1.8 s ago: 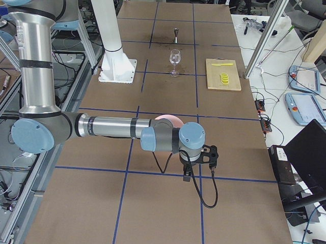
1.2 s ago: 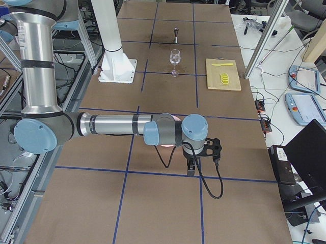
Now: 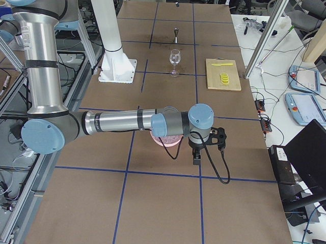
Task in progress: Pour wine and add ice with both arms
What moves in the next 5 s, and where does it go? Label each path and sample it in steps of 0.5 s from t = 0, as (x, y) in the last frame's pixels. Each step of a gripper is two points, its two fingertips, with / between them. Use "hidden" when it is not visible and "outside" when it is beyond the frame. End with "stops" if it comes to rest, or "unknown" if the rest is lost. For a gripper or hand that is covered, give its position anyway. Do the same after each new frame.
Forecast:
robot's left gripper: (179, 3)/(178, 6) (171, 14)/(171, 18) (166, 22)/(166, 27) (167, 28)/(168, 33) (171, 29)/(172, 35) (173, 32)/(174, 37) (174, 33)/(175, 39) (174, 33)/(175, 39) (175, 34)/(176, 39) stops
robot's right gripper: (196, 143)/(196, 161) (196, 139)/(196, 157) (196, 138)/(196, 156) (196, 135)/(197, 153) (197, 133)/(197, 151) stops

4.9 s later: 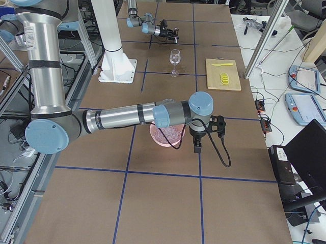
steel jigger: (176, 36) (177, 34) (178, 32) (181, 28) (184, 24) (186, 24) (183, 30) (181, 34) (179, 37) stops
robot's left gripper: (177, 34)/(178, 38) (178, 36)/(178, 37) (181, 31)/(181, 32) (185, 23)/(185, 24) (188, 22)/(188, 23) (189, 23)/(190, 25) (187, 29)/(187, 31) (182, 38)/(182, 40) stops
robot's right gripper: (196, 132)/(196, 149) (196, 132)/(196, 149) (196, 131)/(197, 148) (196, 129)/(197, 146) (196, 129)/(196, 146) (196, 129)/(196, 146) (196, 127)/(196, 144) (196, 125)/(196, 142) (196, 123)/(196, 139) (196, 121)/(196, 137) (189, 118)/(188, 134)

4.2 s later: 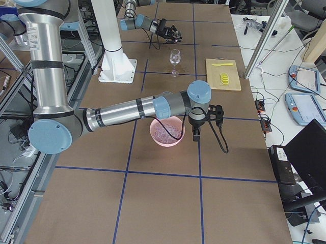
steel jigger: (178, 38) (178, 38) (178, 38) (177, 39) (177, 39) (176, 38) (176, 37) (176, 37) (176, 34) (176, 30) (176, 27)
robot's left gripper: (181, 39)/(180, 41) (182, 38)/(181, 40) (183, 38)/(181, 41) (183, 38)/(182, 41) (182, 39)/(181, 42) (182, 39)/(180, 42) (181, 39)/(180, 41) (181, 36)/(180, 39) (181, 36)/(180, 38) (181, 30)/(180, 33) (180, 26)/(179, 29)
robot's right gripper: (196, 122)/(196, 138) (194, 118)/(194, 135) (185, 119)/(184, 134) (181, 117)/(179, 133) (180, 115)/(177, 131) (179, 113)/(177, 128) (179, 111)/(176, 126) (178, 111)/(175, 126) (176, 110)/(173, 123) (174, 110)/(172, 124) (172, 112)/(170, 125)

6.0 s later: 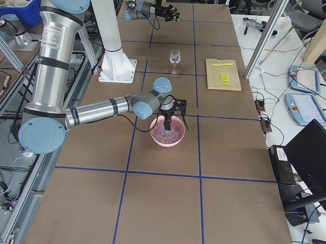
robot's right gripper: (170, 117)/(169, 130) (166, 122)/(167, 134) (163, 124)/(165, 135) (162, 126)/(164, 135) (163, 128)/(165, 136) (164, 128)/(166, 135) (164, 128)/(165, 134) (166, 132)/(166, 132) (167, 130)/(167, 131) (166, 124)/(168, 134) (170, 120)/(172, 132)

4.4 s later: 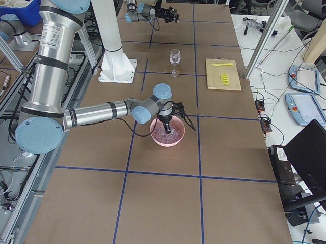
steel jigger: (177, 18) (177, 18) (177, 18) (177, 18) (177, 18) (177, 18) (177, 18) (176, 19) (176, 19) (176, 21) (174, 24)
clear ice cube: (170, 132) (170, 132) (170, 132) (170, 132) (170, 132) (170, 132) (170, 132) (170, 132) (170, 131) (172, 126) (173, 118)
robot's left gripper: (179, 16)/(178, 19) (179, 16)/(178, 19) (179, 16)/(178, 19) (179, 17)/(178, 19) (179, 17)/(178, 19) (179, 17)/(178, 19) (179, 17)/(178, 19) (179, 17)/(178, 19) (179, 17)/(178, 19) (178, 19)/(178, 21) (178, 24)/(177, 25)
robot's right gripper: (165, 125)/(167, 134) (170, 120)/(172, 132) (170, 123)/(170, 135) (170, 125)/(169, 135) (171, 125)/(169, 134) (171, 126)/(169, 134) (172, 127)/(170, 135) (171, 129)/(170, 134) (171, 129)/(170, 132) (174, 123)/(173, 126) (175, 115)/(174, 119)

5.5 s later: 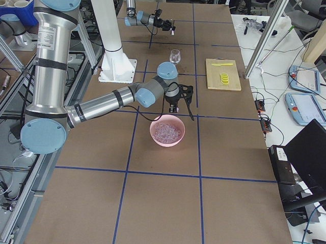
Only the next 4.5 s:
steel jigger: (172, 27) (172, 31) (172, 35) stops
clear ice cube: (174, 111) (173, 102) (172, 93) stops
robot's left gripper: (174, 28)/(174, 30) (173, 33)/(173, 33) (174, 35)/(173, 36) (174, 35)/(173, 37) (174, 35)/(173, 37) (174, 35)/(173, 36) (174, 34)/(173, 37) (174, 33)/(172, 38) (173, 30)/(171, 36) (172, 31)/(169, 36)
robot's right gripper: (176, 108)/(175, 112) (175, 99)/(175, 103) (174, 89)/(174, 93) (175, 86)/(174, 90) stops

